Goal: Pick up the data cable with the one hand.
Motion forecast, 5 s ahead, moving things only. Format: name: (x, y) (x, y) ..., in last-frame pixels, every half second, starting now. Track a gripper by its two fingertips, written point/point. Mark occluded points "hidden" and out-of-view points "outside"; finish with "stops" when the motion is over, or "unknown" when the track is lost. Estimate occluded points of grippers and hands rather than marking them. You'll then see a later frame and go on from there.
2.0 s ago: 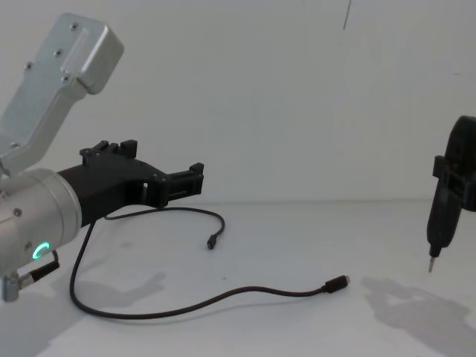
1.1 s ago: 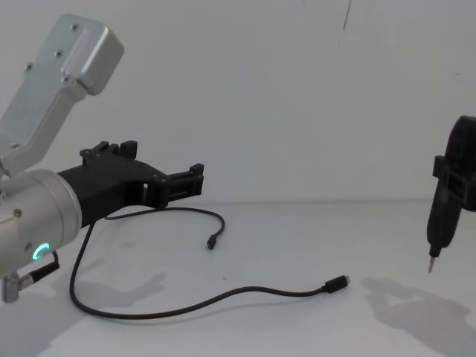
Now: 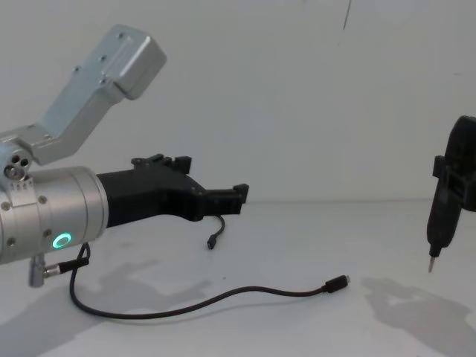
left gripper: (243, 190)/(185, 161) (263, 226)/(219, 193) (263, 250)/(227, 213) (262, 274)/(235, 234) (261, 298)/(242, 254) (265, 305)/(244, 263) (267, 313)/(243, 274) (265, 316)/(245, 284) (263, 313)/(247, 290) (261, 311)/(248, 292) (259, 310)/(248, 294)

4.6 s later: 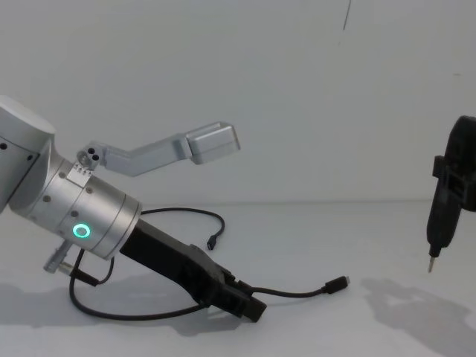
black data cable: (188, 279) (188, 279) (188, 279) (188, 278) (187, 277) (189, 273) (192, 264) (194, 257) (195, 250) stops
black electric screwdriver: (453, 186) (453, 186) (453, 186) (453, 186) (453, 186) (449, 174) (436, 154) (416, 145) (395, 137) stops
left gripper: (260, 311)/(248, 292) (259, 310)/(248, 294) (257, 308)/(249, 296) (254, 306)/(249, 298) (252, 304)/(248, 299) (254, 296)/(250, 290) (256, 278)/(252, 273) (257, 267)/(253, 262) (258, 256)/(254, 251) stops
right gripper: (439, 167)/(457, 163) (439, 167)/(457, 163) (439, 167)/(457, 163) (439, 167)/(457, 163) (439, 167)/(457, 163) (436, 156)/(454, 153) (423, 137)/(441, 135) (403, 128)/(422, 127) (383, 120)/(402, 120) stops

